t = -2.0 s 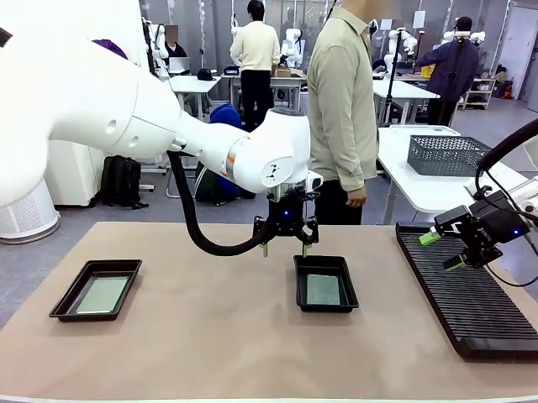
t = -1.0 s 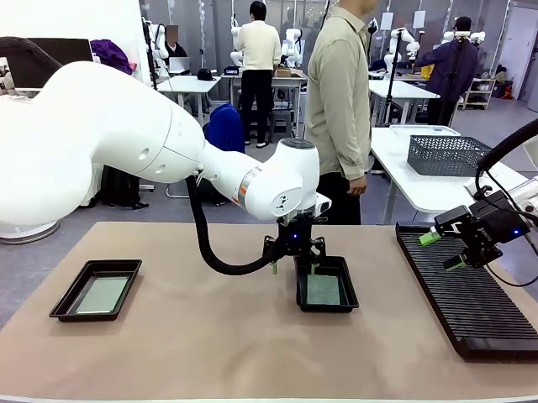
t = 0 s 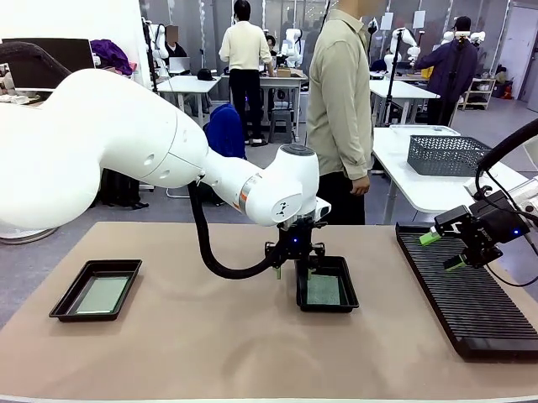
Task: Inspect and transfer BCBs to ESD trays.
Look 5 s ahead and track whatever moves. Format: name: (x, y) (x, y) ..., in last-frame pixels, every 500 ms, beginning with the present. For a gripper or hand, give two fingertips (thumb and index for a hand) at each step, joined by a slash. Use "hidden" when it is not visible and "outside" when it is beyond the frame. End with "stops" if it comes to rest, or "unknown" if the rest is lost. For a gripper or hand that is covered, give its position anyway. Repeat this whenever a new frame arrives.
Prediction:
black tray with shiny circuit board: (324, 284) (324, 284) (324, 284) (323, 283) (322, 284) (321, 285) (321, 285) (318, 284) (314, 282) (294, 285) (269, 286)
human hand: (367, 191)/(360, 194) (367, 191)/(361, 194) (367, 191)/(361, 194) (367, 191)/(361, 194) (367, 191)/(361, 195) (367, 193)/(361, 197) (368, 195)/(362, 198) (369, 197)/(363, 200) (370, 199)/(363, 202) (369, 202)/(363, 206) (370, 206)/(363, 209)
robot's left gripper: (308, 278)/(282, 277) (304, 279)/(286, 278) (300, 279)/(290, 278) (296, 278)/(295, 278) (296, 278)/(295, 278) (297, 278)/(296, 278) (297, 278)/(296, 278) (297, 277)/(296, 277) (292, 271)/(291, 271) (270, 274)/(269, 274) (249, 279)/(248, 279)

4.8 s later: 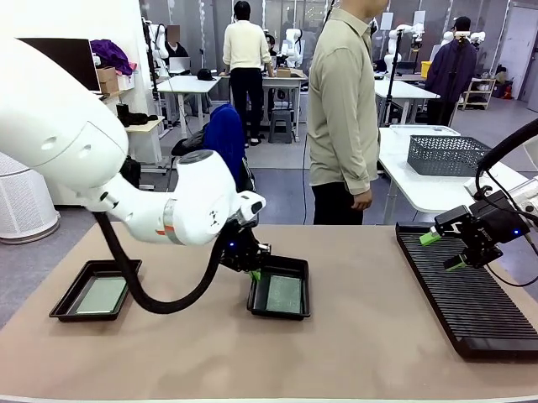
black tray with shiny circuit board: (280, 287) (253, 285) (218, 286) (197, 289) (182, 289) (175, 290) stops
human hand: (369, 205)/(362, 209) (371, 207)/(364, 210) (369, 208)/(362, 212) (369, 208)/(363, 212) (371, 208)/(364, 212) (371, 208)/(364, 212) (371, 206)/(364, 210) (373, 203)/(366, 207) (374, 199)/(367, 202) (372, 195)/(365, 198) (367, 193)/(360, 196)
robot's left gripper: (258, 277)/(257, 278) (231, 276)/(230, 276) (197, 277)/(196, 277) (176, 281)/(175, 281) (160, 280)/(159, 280) (155, 281)/(154, 281) (152, 285)/(151, 286) (151, 286)/(150, 287) (151, 286)/(151, 286) (154, 285)/(147, 287) (160, 283)/(142, 287)

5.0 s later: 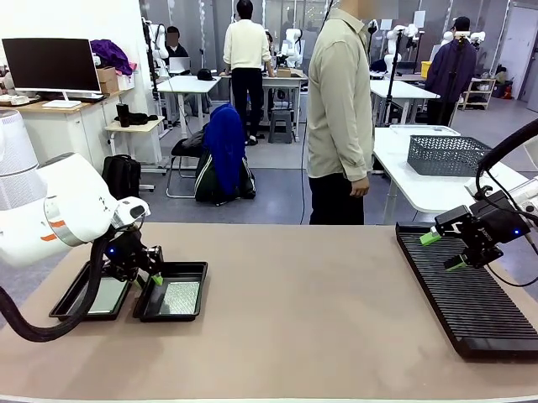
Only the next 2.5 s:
robot's left gripper: (160, 283)/(142, 287) (166, 271)/(136, 278) (168, 257)/(135, 264) (157, 251)/(121, 256) (151, 252)/(112, 253) (151, 251)/(112, 252)

